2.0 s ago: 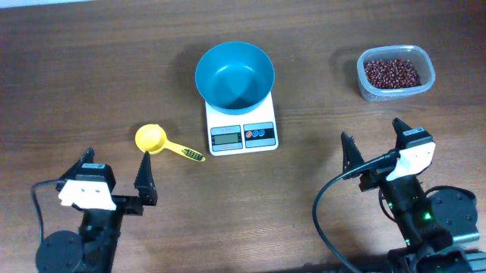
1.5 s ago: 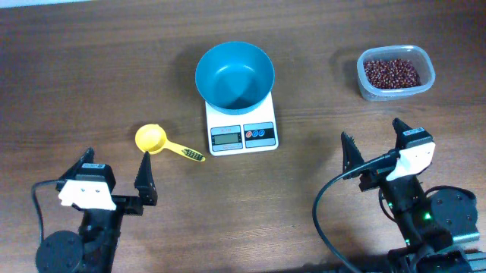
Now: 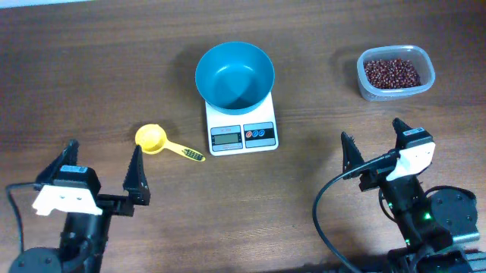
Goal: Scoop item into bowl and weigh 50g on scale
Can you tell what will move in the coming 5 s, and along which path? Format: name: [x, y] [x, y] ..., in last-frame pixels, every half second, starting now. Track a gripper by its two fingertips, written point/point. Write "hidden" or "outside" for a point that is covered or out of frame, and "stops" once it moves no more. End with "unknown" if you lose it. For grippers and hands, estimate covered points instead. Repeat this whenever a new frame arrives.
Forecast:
yellow measuring scoop: [165, 143] [165, 143] [165, 143] [165, 143] [165, 143] [165, 143] [166, 141] [168, 143] [170, 161] [169, 167] [175, 165]
robot's left gripper: [78, 142]/[138, 146] [68, 110]/[129, 112] [131, 120]/[172, 117] [106, 159]/[143, 125] [124, 163]/[149, 133] [137, 163]/[154, 142] [144, 155]/[144, 155] [147, 152]/[147, 152] [147, 172]/[147, 172] [147, 181]/[147, 181] [152, 182]/[152, 182]
robot's right gripper: [345, 133]/[393, 121] [345, 133]/[393, 121] [345, 133]/[393, 121] [345, 133]/[393, 121] [345, 133]/[393, 121] [345, 133]/[393, 121] [345, 133]/[393, 121] [345, 133]/[393, 121] [345, 133]/[393, 121] [330, 141]/[361, 130] [304, 200]/[302, 193]

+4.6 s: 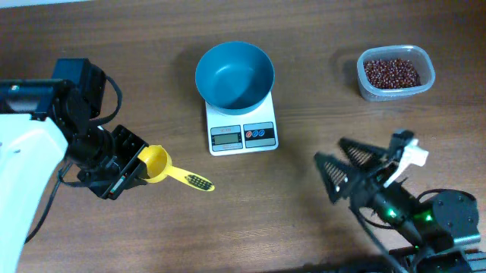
yellow measuring scoop: [169, 168] [178, 164] [194, 156] [194, 156] [198, 157] [213, 160] [216, 161] [220, 162] [220, 162] [218, 162] [217, 164]
robot's left gripper: [147, 181]/[147, 181] [156, 182]/[156, 182] [169, 171]/[169, 171] [168, 170]/[168, 170] [175, 172]/[175, 172] [187, 173]/[187, 173] [195, 175]/[195, 175] [196, 175]/[196, 175] [196, 175]/[196, 175] [195, 177]/[195, 177] [194, 180]/[194, 180]
robot's right gripper: [317, 157]/[337, 143] [304, 202]/[302, 192] [303, 184]/[300, 197] [293, 148]/[296, 166] [234, 160]/[246, 168] [222, 167]/[229, 172] [225, 163]/[230, 167] stops

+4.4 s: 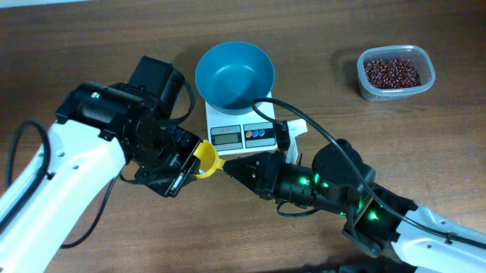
yellow measuring scoop: [219, 162] [217, 164] [216, 166] [214, 168] [245, 177] [276, 186] [305, 193] [329, 175] [374, 129] [415, 116] [417, 118]
robot's left gripper: [195, 176]/[195, 176] [195, 180]/[195, 180] [194, 180]/[194, 180] [190, 188]/[198, 176] [180, 150]/[197, 134] [118, 176]/[164, 142] [116, 177]/[166, 140] [101, 164]/[153, 126] [115, 117]/[167, 92] [194, 122]/[216, 124] [226, 126]/[230, 126]
robot's right gripper: [226, 165]/[226, 166] [225, 165]/[227, 166] [226, 166]/[226, 166] [224, 169]/[224, 169] [230, 173]/[230, 173] [284, 186]/[285, 186] [317, 194]/[317, 194] [338, 177]/[338, 177] [389, 135]/[389, 135] [421, 126]/[422, 126] [422, 128]/[422, 128]

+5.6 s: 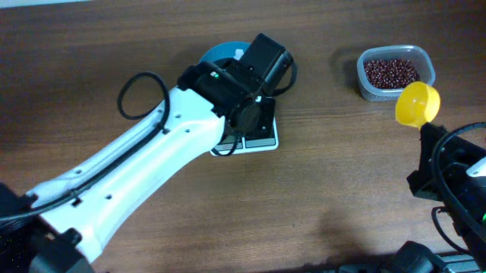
yellow measuring scoop: [421, 117] [429, 115] [428, 112] [416, 105] [415, 91] [409, 85] [401, 81] [401, 80] [403, 77] [417, 57] hidden
robot's left gripper: [250, 119]/[250, 119] [252, 137]/[252, 137] [252, 132]/[252, 132] [252, 134]/[252, 134] [248, 129]/[248, 129] [247, 129]/[247, 129] [249, 130]/[249, 130] [249, 132]/[249, 132] [252, 124]/[252, 124] [223, 122]/[223, 122] [160, 137]/[160, 137]
robot's right gripper: [427, 126]/[427, 126] [433, 125]/[434, 125] [434, 122]/[434, 122] [416, 113]/[417, 114] [417, 101]/[417, 101] [411, 95]/[411, 95] [402, 90]/[402, 90] [402, 90]/[402, 90] [402, 88]/[402, 88] [406, 53]/[407, 53] outside

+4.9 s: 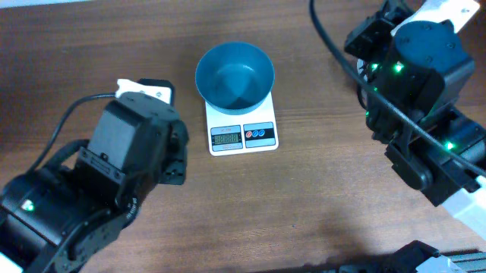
yellow measuring scoop: hidden hidden hidden hidden hidden [389, 0] [390, 8] [390, 31] [388, 63] [394, 73] [376, 88]
robot's left gripper: [165, 135]/[165, 135] [183, 160]/[183, 160] [200, 145]/[204, 148] [182, 135]/[223, 158] [179, 133]/[225, 160] [179, 133]/[225, 160] [177, 132]/[223, 159] [179, 126]/[226, 153] stops
robot's right gripper: outside outside outside outside outside [396, 2]/[397, 2] [388, 12]/[388, 12] [398, 36]/[398, 37] [387, 73]/[387, 74] [407, 75]/[407, 75] [373, 91]/[373, 92]

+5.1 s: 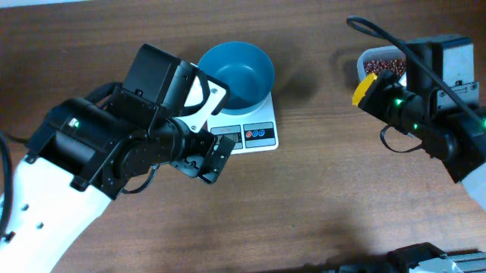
yellow measuring scoop: [371, 91] [431, 108] hidden hidden hidden [402, 5] stops
robot's left gripper: [179, 126]/[226, 153] [179, 126]/[226, 153] [179, 126]/[226, 153] [179, 126]/[226, 153] [179, 126]/[226, 153] [179, 126]/[225, 153] [139, 109]/[179, 139] [166, 120]/[193, 163] [164, 120]/[190, 160] [168, 112]/[194, 155] [169, 108]/[196, 149]
robot's right gripper: [375, 93]/[375, 94] [438, 100]/[438, 100] [431, 91]/[431, 91] [422, 67]/[422, 67] [419, 45]/[419, 45] outside outside outside outside outside [412, 2]/[412, 2]

